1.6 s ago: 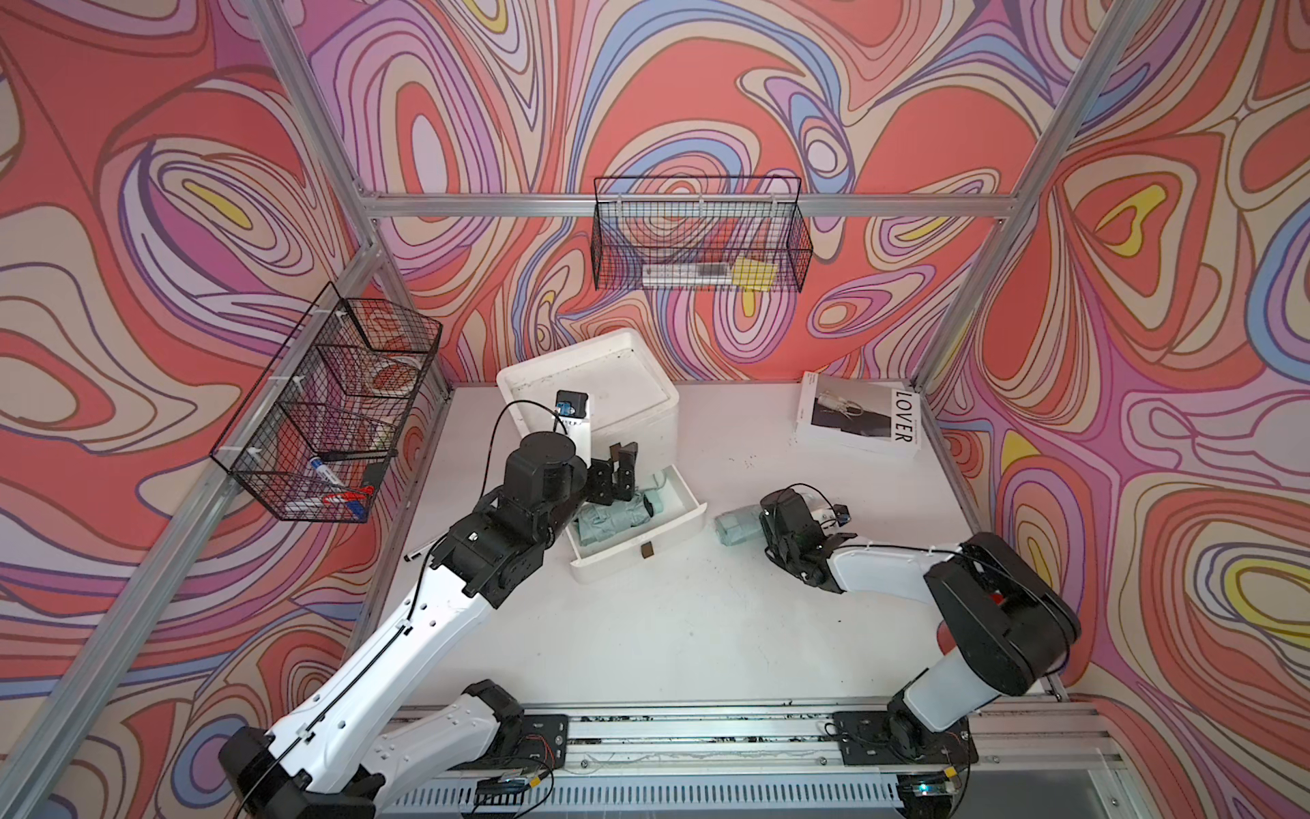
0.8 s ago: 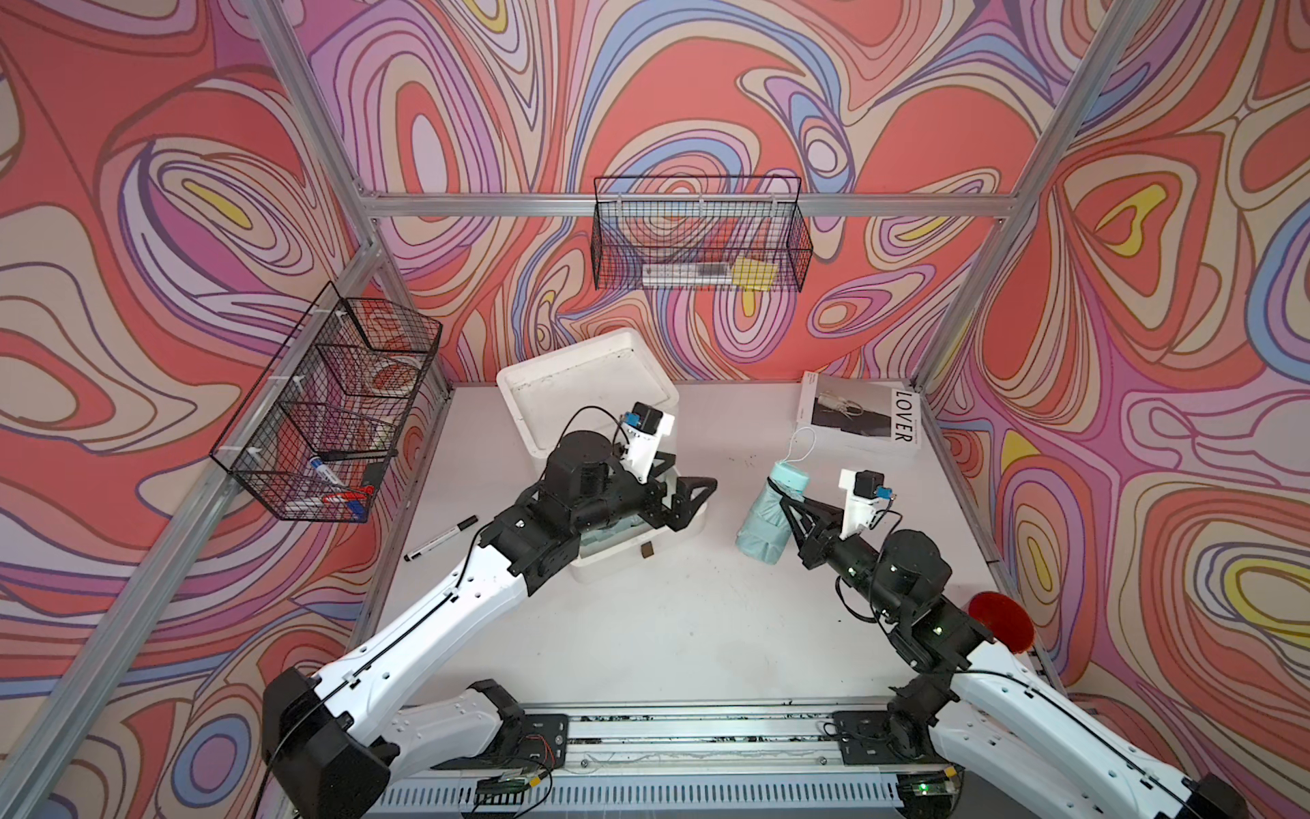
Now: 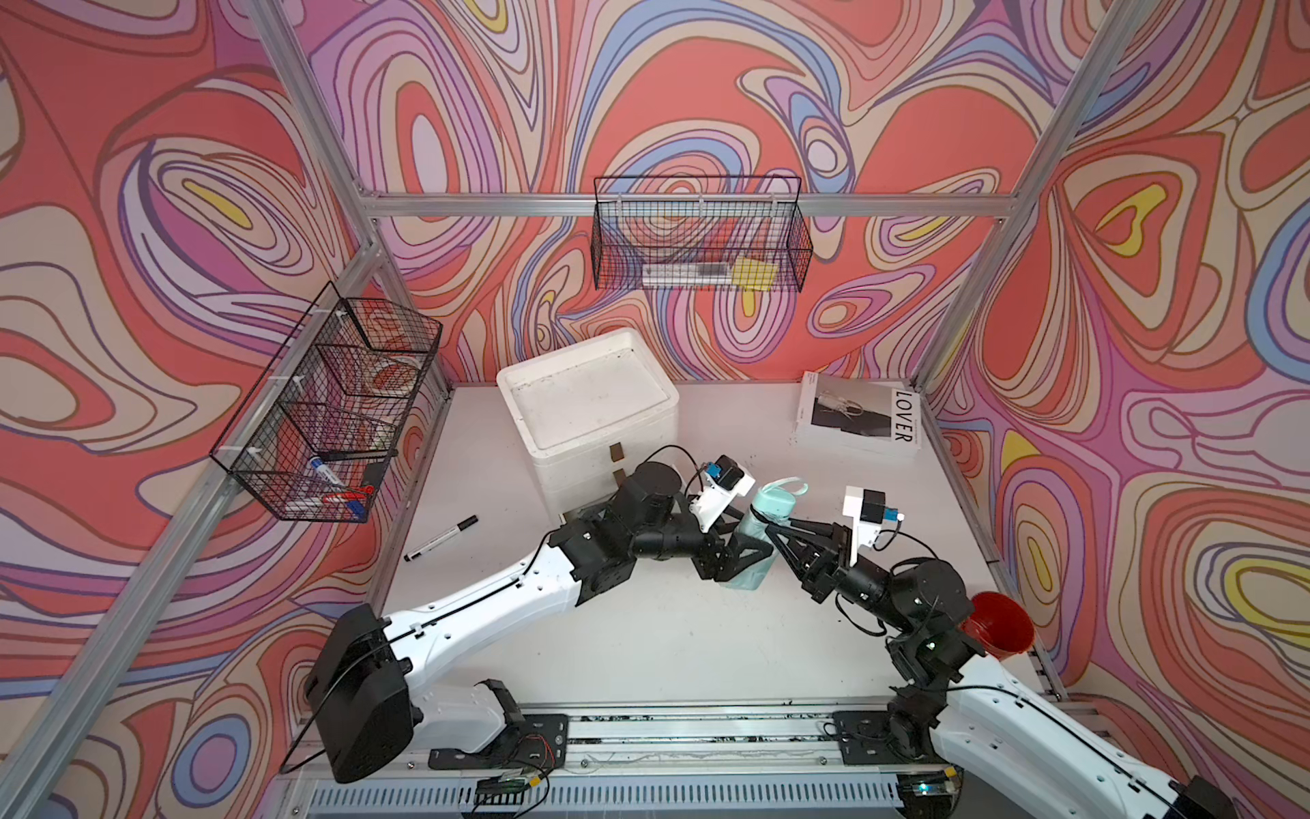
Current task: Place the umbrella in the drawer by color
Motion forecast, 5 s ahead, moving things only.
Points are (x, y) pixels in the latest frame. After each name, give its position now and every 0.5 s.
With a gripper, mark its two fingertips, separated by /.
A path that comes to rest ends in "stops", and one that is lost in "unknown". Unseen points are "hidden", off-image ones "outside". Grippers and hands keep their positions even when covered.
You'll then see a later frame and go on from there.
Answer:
mint green folded umbrella: (762, 534) hidden hidden (626, 527) stops
robot's left gripper: (751, 523)/(770, 551) (734, 498)/(744, 509) (675, 493)/(680, 505) (638, 520)/(643, 531) (626, 483)/(649, 515) (566, 389)/(624, 404) (480, 414)/(533, 393) (501, 422)/(530, 404) (514, 420)/(524, 414) stops
robot's right gripper: (768, 526)/(770, 520) (783, 514)/(795, 501) (806, 501)/(830, 500) (806, 500)/(830, 499) (799, 501)/(824, 500) (792, 502)/(817, 502) (784, 508)/(809, 508) (768, 511)/(793, 512) (745, 509)/(772, 507) (651, 560)/(676, 550) (645, 554)/(665, 546)

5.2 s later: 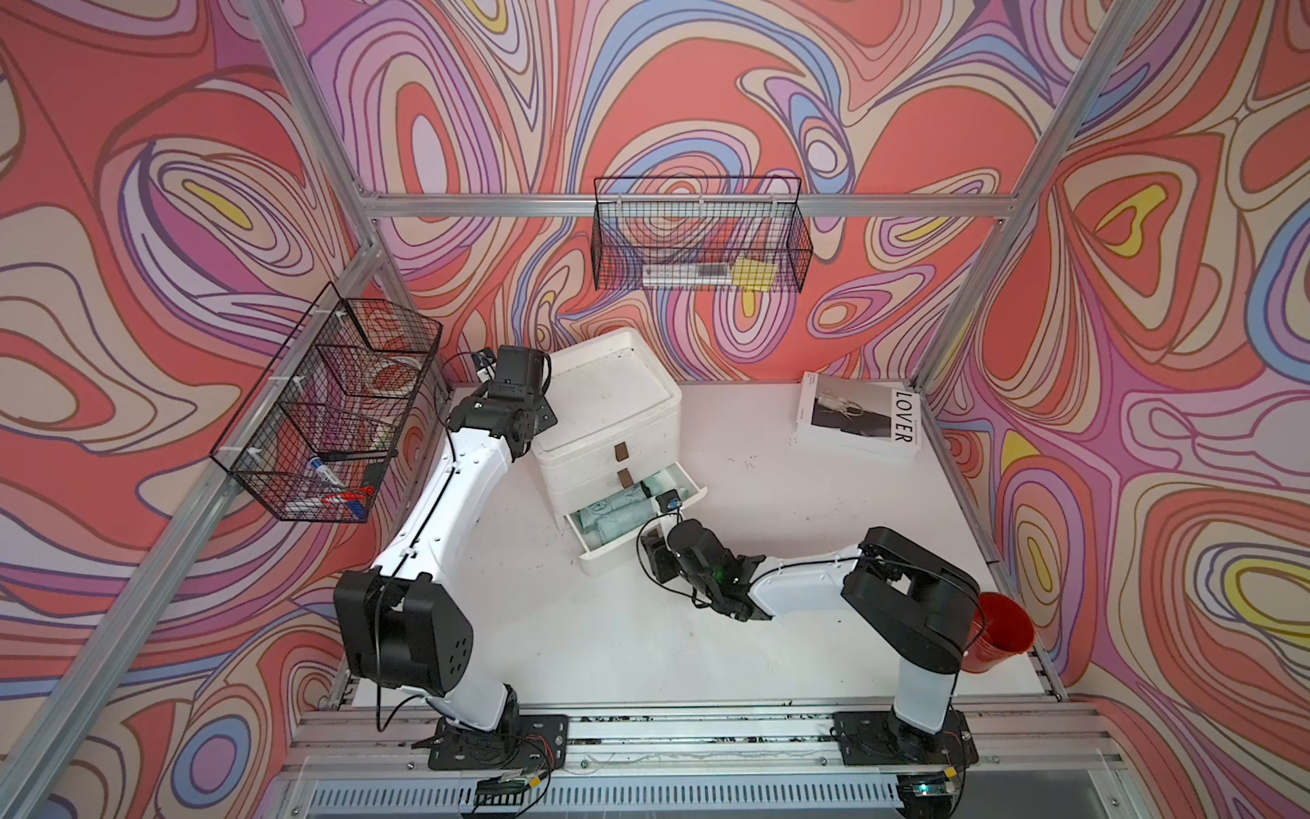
white drawer with brown tab: (632, 510) (631, 495) (631, 495) (635, 493) (641, 493) (666, 508) (680, 516) (681, 517) (689, 524) stops
white plastic drawer cabinet: (600, 418) (610, 418) (613, 419) (622, 421) (631, 424) (664, 436) (682, 444) (684, 445) (694, 450) stops
robot's left gripper: (519, 421)/(530, 416) (530, 414)/(540, 409) (530, 414)/(541, 409) (543, 403)/(554, 399) (554, 402)/(564, 398) (589, 406)/(601, 403) (607, 409)/(618, 407) (607, 409)/(618, 407) (618, 431)/(660, 425) (605, 437)/(657, 433) (560, 422)/(619, 426)
robot's right gripper: (642, 539)/(663, 529) (620, 522)/(644, 510) (643, 540)/(663, 533) (611, 506)/(630, 500) (640, 519)/(664, 513) (659, 502)/(688, 495) (717, 508)/(748, 504) (785, 494)/(834, 495) (811, 489)/(870, 494) (817, 494)/(874, 500) (822, 472)/(872, 481)

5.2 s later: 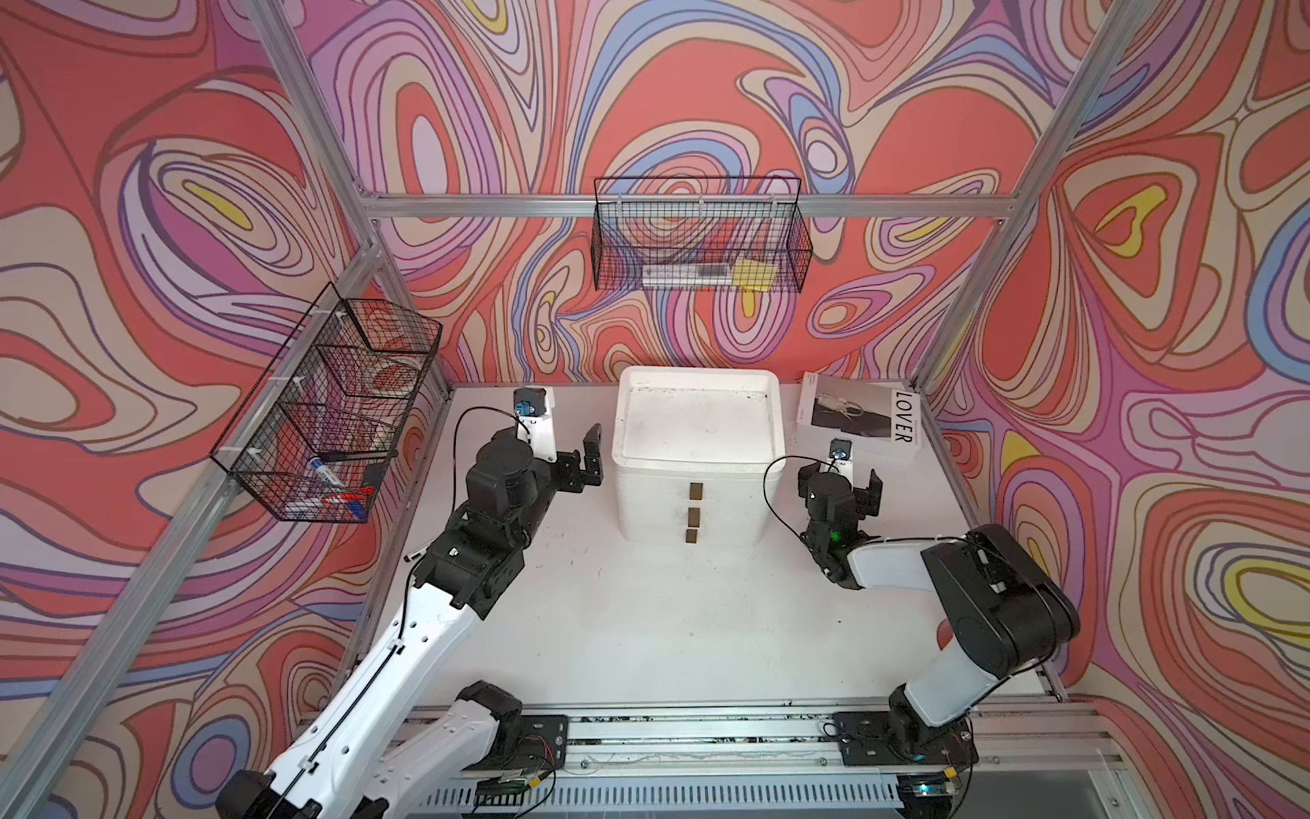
robot's left gripper: (537, 421)/(599, 427) (526, 416)/(589, 420) (537, 457)/(591, 463) (528, 463)/(580, 469) (499, 513)/(552, 515) (492, 491)/(543, 486) stops

